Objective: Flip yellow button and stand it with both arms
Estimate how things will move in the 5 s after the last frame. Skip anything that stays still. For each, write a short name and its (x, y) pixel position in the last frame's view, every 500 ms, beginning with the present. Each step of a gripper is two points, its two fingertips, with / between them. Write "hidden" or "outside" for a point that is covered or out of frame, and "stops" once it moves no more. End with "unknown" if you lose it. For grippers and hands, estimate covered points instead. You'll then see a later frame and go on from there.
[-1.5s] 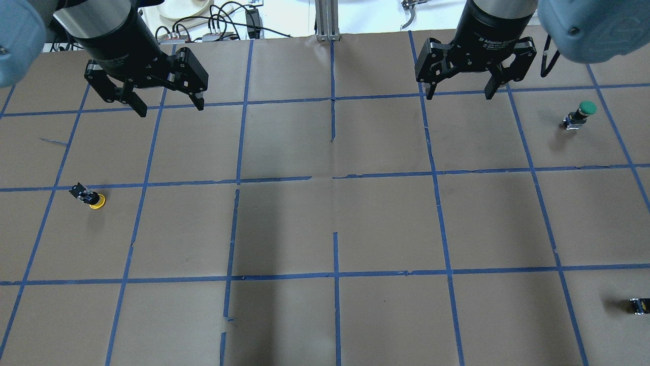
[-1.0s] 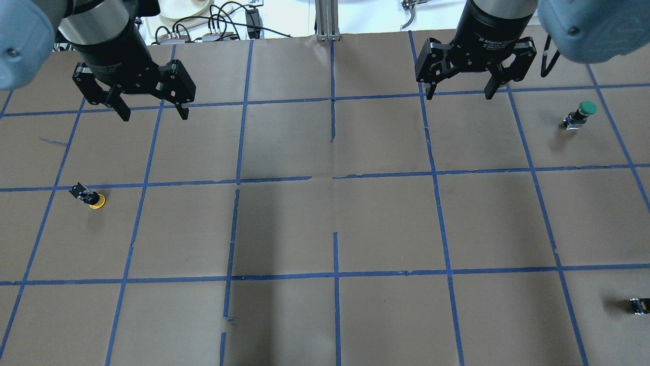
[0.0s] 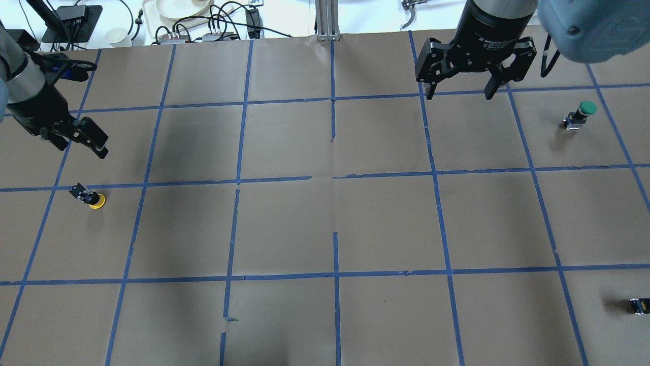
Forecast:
yellow push button: (88, 196) (88, 196) (88, 196) (88, 196) (88, 196) (88, 195) (102, 178) (157, 166) (220, 144) (283, 121) (338, 106)
robot's left gripper: (65, 146)/(103, 154) (56, 162)/(85, 174) (59, 173)/(82, 189) (70, 182)/(92, 199) (72, 184)/(91, 199) (77, 186)/(87, 194) (86, 168)/(95, 175) (144, 160)/(152, 164) (200, 150)/(204, 146) (267, 120)/(268, 110) (332, 113)/(331, 99)
robot's right gripper: (431, 96)/(486, 96) (430, 96)/(485, 96) (430, 96)/(485, 96) (430, 96)/(485, 96) (431, 96)/(485, 96) (430, 96)/(485, 96) (430, 96)/(485, 96) (431, 94)/(486, 94) (452, 84)/(507, 90) (498, 99)/(553, 120) (497, 106)/(551, 132)

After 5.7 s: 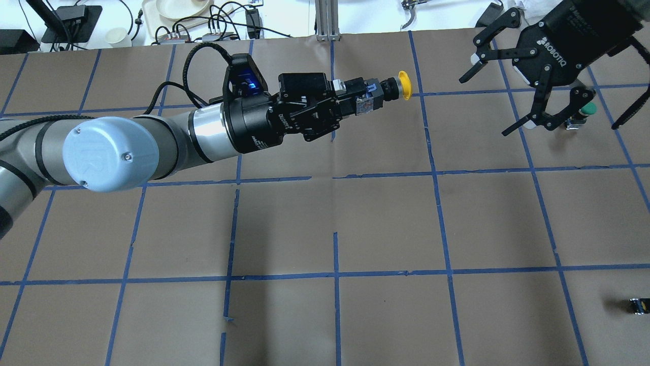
yellow push button: (384, 91) (386, 90) (385, 87) (385, 87) (386, 87) (389, 90) (402, 100) (426, 119) (479, 138) (535, 151) (596, 159)
robot's left gripper: (368, 101)/(366, 86) (371, 100)/(369, 84) (371, 97)/(369, 81) (371, 97)/(369, 81) (371, 96)/(369, 81) (367, 98)/(363, 73) (355, 109)/(351, 74) (310, 137)/(319, 112) (247, 148)/(273, 145) (187, 144)/(224, 149) (184, 136)/(228, 135)
robot's right gripper: (463, 85)/(503, 132) (440, 69)/(463, 121) (396, 68)/(411, 118) (388, 73)/(401, 117) (388, 82)/(394, 104) (394, 85)/(400, 107) (398, 86)/(407, 108) (418, 106)/(436, 124) (455, 140)/(478, 148) (512, 140)/(533, 139) (582, 149)/(595, 141)

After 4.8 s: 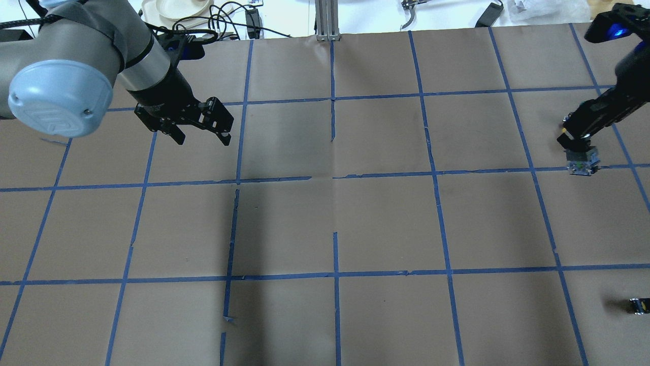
yellow push button: (580, 154) (624, 170) (624, 182) (622, 191) (621, 200) (615, 208) (610, 213) stops
robot's left gripper: (184, 141)/(226, 141) (181, 127)/(226, 125) (181, 126)/(227, 123) (179, 126)/(226, 119) (176, 130)/(223, 126) (176, 129)/(223, 125) (174, 127)/(222, 123) (173, 127)/(221, 123) (174, 127)/(222, 123) (172, 122)/(221, 118) (175, 122)/(223, 118)
robot's right gripper: (562, 144)/(578, 138) (616, 170)/(623, 157) (621, 187)/(620, 170) (628, 199)/(625, 182) (622, 206)/(620, 189) (616, 214)/(614, 197) (617, 226)/(613, 196) (633, 215)/(628, 181) (603, 179)/(600, 148) (522, 147)/(532, 122) (459, 117)/(483, 96)

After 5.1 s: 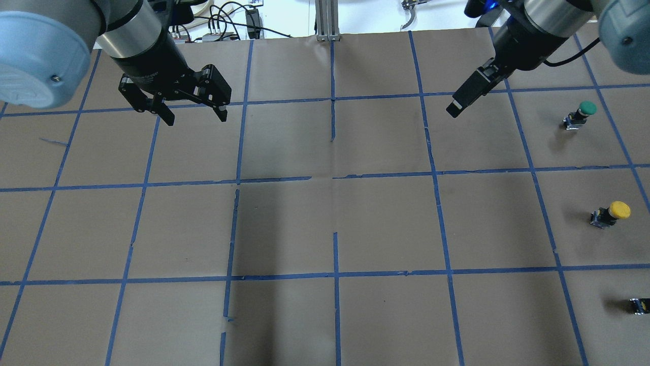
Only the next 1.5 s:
robot's right gripper: (452, 113)/(480, 93) (443, 100)/(486, 84) (430, 97)/(486, 90) (423, 96)/(481, 90)

